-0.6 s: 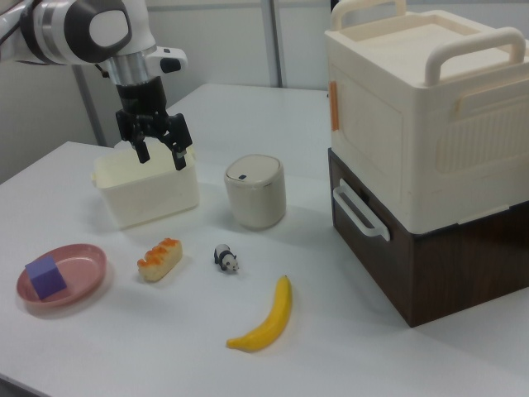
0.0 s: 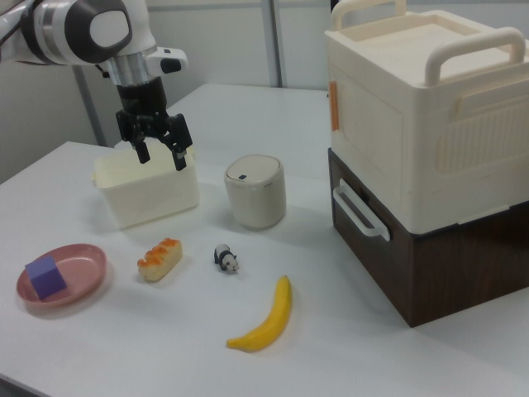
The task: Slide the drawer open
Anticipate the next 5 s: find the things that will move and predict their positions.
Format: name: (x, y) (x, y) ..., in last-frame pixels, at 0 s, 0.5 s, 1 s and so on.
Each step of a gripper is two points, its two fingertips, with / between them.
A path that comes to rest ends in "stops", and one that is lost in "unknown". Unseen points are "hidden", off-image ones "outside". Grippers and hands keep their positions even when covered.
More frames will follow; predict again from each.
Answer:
wooden drawer with white handle: (398, 208) (398, 208) (398, 208) (398, 208) (398, 208) (398, 208) (398, 208) (397, 209) (383, 213) (369, 218) (357, 222)
gripper: (182, 170)/(149, 164) (183, 170)/(149, 165) (206, 176)/(164, 176) (265, 189)/(220, 194) (319, 205)/(278, 221) (346, 204)/(317, 223) (360, 205)/(337, 222) (353, 212)/(346, 217) (351, 213)/(346, 217) (319, 222)/(314, 226) (295, 223)/(283, 233)

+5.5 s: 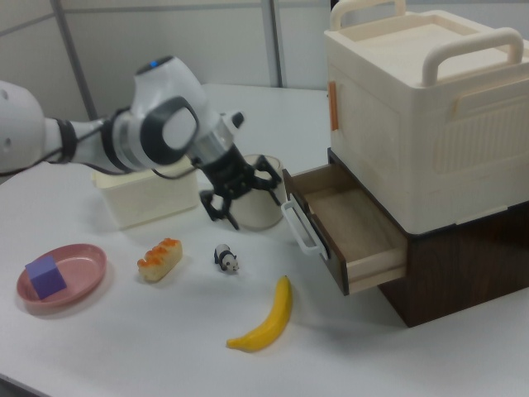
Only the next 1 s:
gripper: (278, 205)/(241, 228) (217, 186)/(177, 190) (181, 179)/(149, 173)

